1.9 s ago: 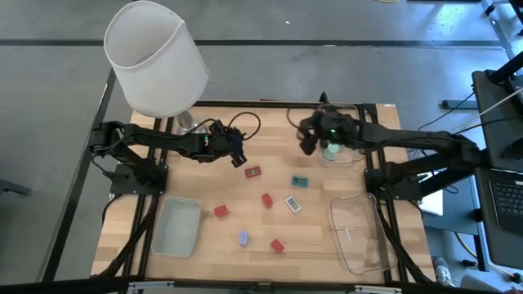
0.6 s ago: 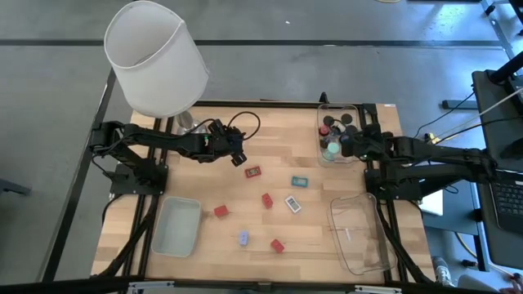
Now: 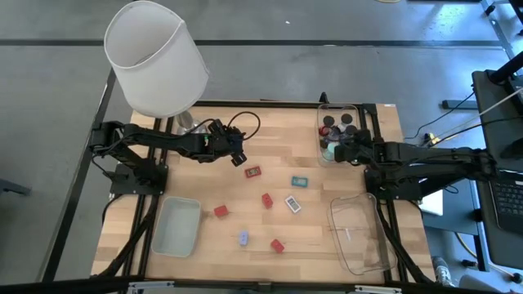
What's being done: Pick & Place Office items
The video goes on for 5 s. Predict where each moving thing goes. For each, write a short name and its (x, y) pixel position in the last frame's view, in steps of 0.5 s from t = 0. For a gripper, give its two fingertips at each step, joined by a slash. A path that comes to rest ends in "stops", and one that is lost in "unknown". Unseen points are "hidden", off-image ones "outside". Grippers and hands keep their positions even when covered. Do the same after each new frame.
robot's left gripper: (235, 131)/(242, 141) (235, 131)/(242, 141) (235, 131)/(242, 141) (234, 130)/(241, 140) (231, 126)/(239, 135) (234, 130)/(241, 139) (236, 133)/(242, 143) (241, 144)/(246, 155) stops
robot's right gripper: (342, 143)/(352, 140) (338, 145)/(348, 142) (337, 146)/(350, 142) (330, 133)/(344, 126) (306, 161)/(313, 147) (297, 183)/(299, 168) (297, 188)/(299, 174) (294, 188)/(296, 174) stops

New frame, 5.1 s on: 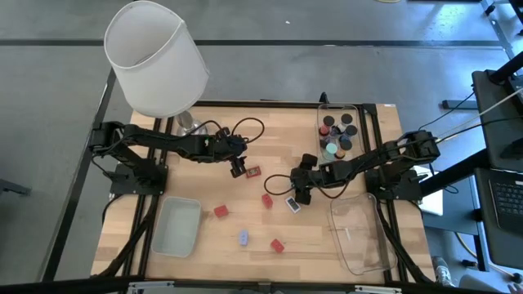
robot's right gripper: (292, 185)/(294, 172) (292, 186)/(293, 179) (289, 178)/(292, 170) (313, 187)/(319, 181) (337, 214)/(345, 211) (345, 225)/(354, 223) (344, 225)/(352, 223) (347, 226)/(360, 223) (340, 204)/(352, 200) (313, 176)/(324, 169) (297, 188)/(310, 178)

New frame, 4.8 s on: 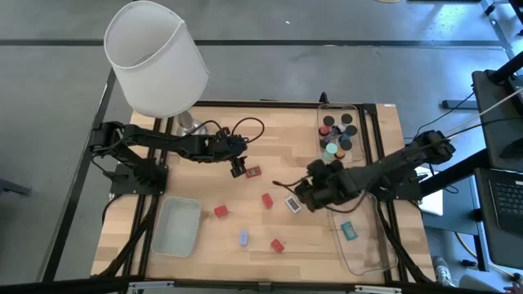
robot's right gripper: (302, 180)/(314, 172) (290, 193)/(304, 182) (285, 208)/(298, 197) (285, 205)/(294, 195) (288, 202)/(292, 197) (288, 198)/(293, 193) (308, 190)/(314, 185) (334, 214)/(340, 210) (348, 225)/(356, 222) stops

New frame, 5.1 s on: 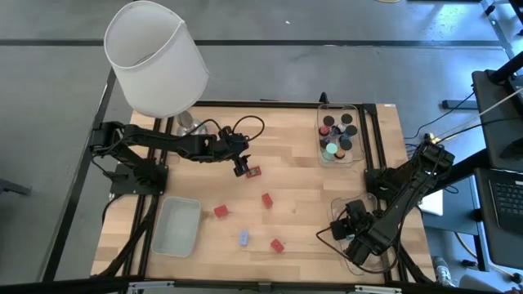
red eraser: (253, 171) (253, 171) (253, 171) (253, 171) (253, 171) (253, 171) (253, 171) (253, 172) (253, 172) (258, 170) (270, 164)
robot's left gripper: (245, 144)/(250, 154) (245, 144)/(250, 154) (245, 144)/(250, 154) (245, 144)/(250, 154) (245, 144)/(250, 154) (250, 147)/(256, 157) (256, 155)/(260, 166) (252, 169)/(254, 180) (250, 168)/(252, 179) (257, 172)/(258, 178) (271, 162)/(272, 169)
robot's right gripper: (346, 222)/(355, 220) (345, 223)/(357, 220) (337, 211)/(350, 207) (318, 180)/(331, 172) (306, 166)/(319, 157) (302, 165)/(315, 156) (302, 163)/(315, 154) (302, 163)/(315, 154) (303, 162)/(316, 153) (303, 162)/(316, 153) (299, 160)/(312, 153)

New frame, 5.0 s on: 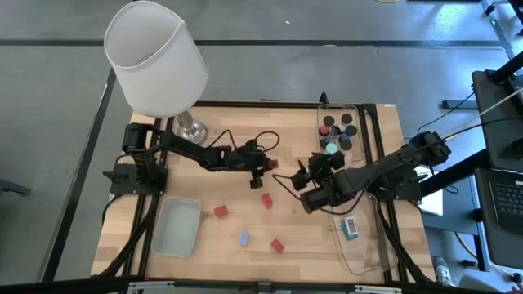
red eraser: (270, 164) (273, 160) (276, 155) (279, 151) (280, 151) (280, 150) (280, 149) hidden hidden hidden hidden
robot's left gripper: (271, 162)/(272, 169) (274, 155)/(276, 162) (273, 150)/(277, 157) (279, 147)/(283, 155) (280, 146)/(284, 153) (280, 145)/(283, 153) (267, 143)/(274, 153) (257, 137)/(264, 146) (259, 142)/(264, 152) (255, 145)/(261, 155) (256, 146)/(261, 156)
robot's right gripper: (299, 160)/(312, 153) (302, 146)/(315, 141) (284, 157)/(293, 150) (279, 155)/(288, 146) (280, 154)/(285, 149) (282, 152)/(284, 150) (282, 151)/(284, 149) (319, 184)/(321, 182) (350, 212)/(354, 211) (348, 219)/(352, 217) (342, 225)/(346, 223)

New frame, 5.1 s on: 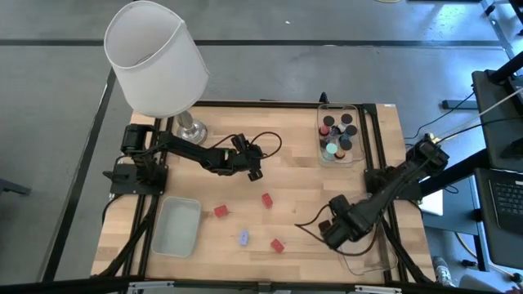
red pencil sharpener: (221, 211) (221, 211) (221, 211) (221, 211) (221, 211) (221, 211) hidden hidden hidden hidden (182, 210)
robot's left gripper: (256, 146)/(261, 156) (256, 146)/(261, 156) (259, 152)/(263, 162) (238, 172)/(240, 182) (222, 198)/(223, 212) (218, 200)/(219, 215) (219, 204)/(219, 219) (221, 206)/(220, 216) (221, 203)/(221, 209) (197, 200)/(199, 206) (176, 208)/(179, 214)
robot's right gripper: (342, 225)/(346, 223) (340, 224)/(345, 221) (349, 218)/(357, 214) (329, 193)/(337, 188) (324, 187)/(332, 181) (315, 180)/(322, 175) (311, 185)/(318, 179) (303, 194)/(311, 189) (300, 191)/(307, 186) (300, 189)/(307, 184) (298, 180)/(306, 174)

